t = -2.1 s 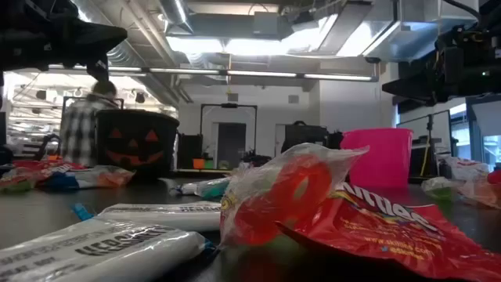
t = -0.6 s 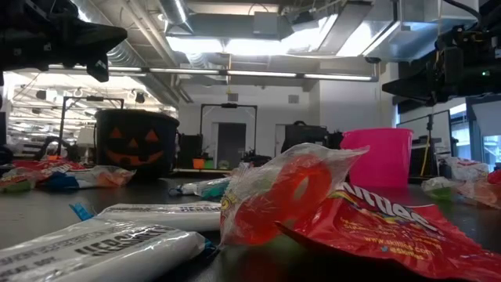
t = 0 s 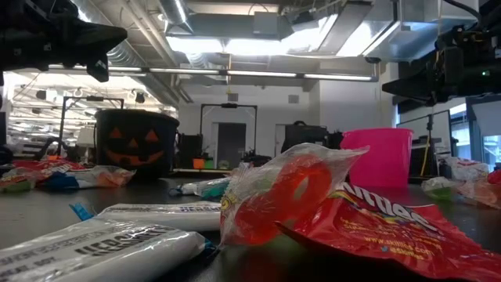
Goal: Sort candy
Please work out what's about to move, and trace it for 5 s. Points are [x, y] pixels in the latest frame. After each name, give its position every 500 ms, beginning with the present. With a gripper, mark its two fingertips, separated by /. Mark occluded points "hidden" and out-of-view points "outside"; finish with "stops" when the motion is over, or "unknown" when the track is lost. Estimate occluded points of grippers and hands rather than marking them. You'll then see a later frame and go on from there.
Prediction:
green gummy candy in clear wrapper: [441, 188] [441, 188] [441, 188] [441, 188] [441, 188] [441, 188] [441, 188] [418, 156] [388, 113] [357, 70] [361, 78]
right gripper: [382, 86]/[382, 89] [395, 33]/[395, 36] [399, 8]/[400, 12] [369, 44]/[370, 47] [346, 95]/[349, 98] [372, 102]/[379, 129] [410, 151]/[421, 165] [402, 141]/[413, 147] [379, 103]/[386, 108] [355, 64]/[359, 68] [363, 75]/[366, 79]

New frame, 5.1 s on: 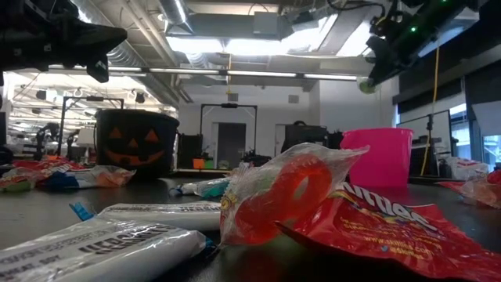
green gummy candy in clear wrapper: [366, 85] [371, 114] hidden hidden hidden hidden hidden hidden hidden hidden hidden
red Skittles packet: [465, 187] [465, 187] [465, 187] [465, 187] [465, 187] [466, 188] [466, 189] [427, 161] [348, 88] [299, 40] [280, 32]
orange gummy candy in clear wrapper: [483, 190] [483, 190] [483, 190] [483, 190] [483, 190] [481, 190] [478, 189] [473, 191] [469, 194] stops
right gripper: [368, 83]/[371, 86] [373, 109]/[376, 112] [369, 112]/[377, 117] [391, 109]/[394, 117] [434, 132]/[439, 135] [459, 168]/[466, 169] [461, 184]/[467, 186] [421, 154]/[426, 156] [347, 79]/[350, 82] [302, 31]/[303, 35] [281, 23]/[283, 27]

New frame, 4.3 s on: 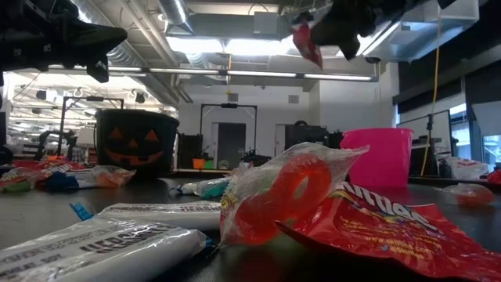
red Skittles packet: [307, 43] [288, 35] [268, 27] [256, 21] [231, 48] [216, 50] [213, 42] [184, 34] [137, 25] [91, 15] [39, 12]
left gripper: [127, 32]/[127, 35] [131, 33]/[132, 37] [136, 33]/[137, 39] [147, 20]/[151, 34] [186, 17]/[188, 32] [211, 38]/[206, 51] [211, 38]/[206, 51] [184, 30]/[179, 42] [138, 18]/[133, 27] [93, 6]/[87, 12] [43, 0]/[38, 3]
right gripper: [310, 34]/[312, 38] [289, 26]/[291, 31] [269, 19]/[270, 23] [256, 13]/[257, 17] [232, 36]/[234, 40] [216, 35]/[217, 40] [213, 27]/[214, 32] [217, 21]/[219, 26] [226, 16]/[228, 20] [235, 10]/[237, 15] [236, 6]/[240, 14]

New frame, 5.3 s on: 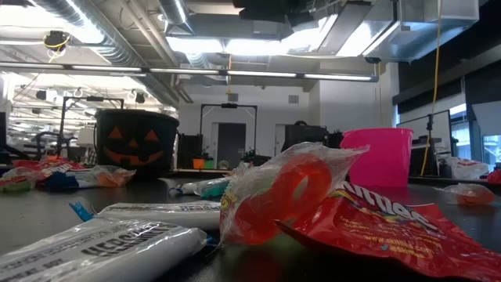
left gripper: outside outside outside [93, 42]/[77, 57] [129, 51]/[101, 60] [135, 49]/[107, 60] [135, 49]/[107, 60] [135, 49]/[107, 60] [137, 49]/[108, 60] [140, 46]/[109, 58] [151, 38]/[114, 52]
right gripper: [233, 4]/[239, 16] [233, 4]/[238, 16] [249, 3]/[251, 17] [299, 44]/[301, 53] [395, 112]/[399, 113] [466, 134]/[468, 135] [499, 149]/[499, 150] outside outside outside [416, 133]/[421, 135]

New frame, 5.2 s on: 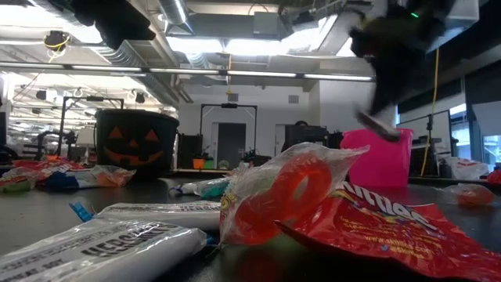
white Hershey's bar: [378, 125] [268, 43] [246, 29] [240, 24] [238, 16] [233, 19] [233, 18] [214, 24] [171, 52] [147, 78] hidden
left gripper: [155, 36]/[116, 49] [168, 29]/[125, 40] [202, 21]/[197, 39] [229, 13]/[231, 37] [236, 10]/[238, 33] [238, 18]/[236, 39] [237, 22]/[236, 37] [215, 33]/[215, 40] [170, 62]/[168, 66] [144, 86]/[141, 90] [142, 86]/[133, 90]
right gripper: [371, 114]/[376, 116] [269, 30]/[272, 34] [249, 17]/[251, 21] [245, 11]/[246, 15] [243, 5]/[244, 9] [238, 7]/[239, 12] [240, 3]/[239, 12] [260, 0]/[261, 3] [266, 0]/[265, 5] [267, 1]/[265, 9] [267, 1]/[265, 10]

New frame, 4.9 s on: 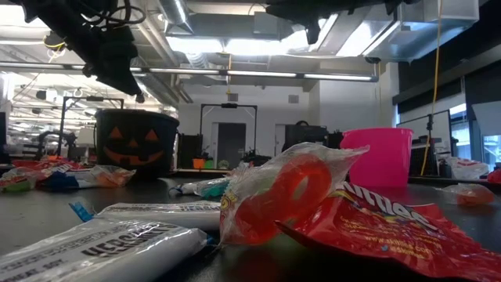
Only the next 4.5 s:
orange gummy candy in clear wrapper: [108, 176] [108, 176] [108, 176] [108, 176] [111, 176] [139, 158] [201, 104] [242, 51] [250, 34] [256, 32]
left gripper: [142, 93]/[131, 96] [142, 60]/[141, 67] [119, 112]/[115, 115] [97, 159]/[89, 159] [98, 180]/[92, 181] [134, 157]/[128, 159] [200, 95]/[196, 97] [239, 40]/[236, 44] [247, 28]/[243, 34] [225, 20]/[222, 28]
right gripper: [267, 1]/[265, 10] [267, 1]/[265, 10] [266, 5]/[267, 15] [266, 8]/[268, 18] [266, 8]/[268, 19] [267, 12]/[268, 22] [265, 20]/[266, 33] [249, 25]/[252, 49] [243, 36]/[243, 47] [252, 41]/[253, 47]

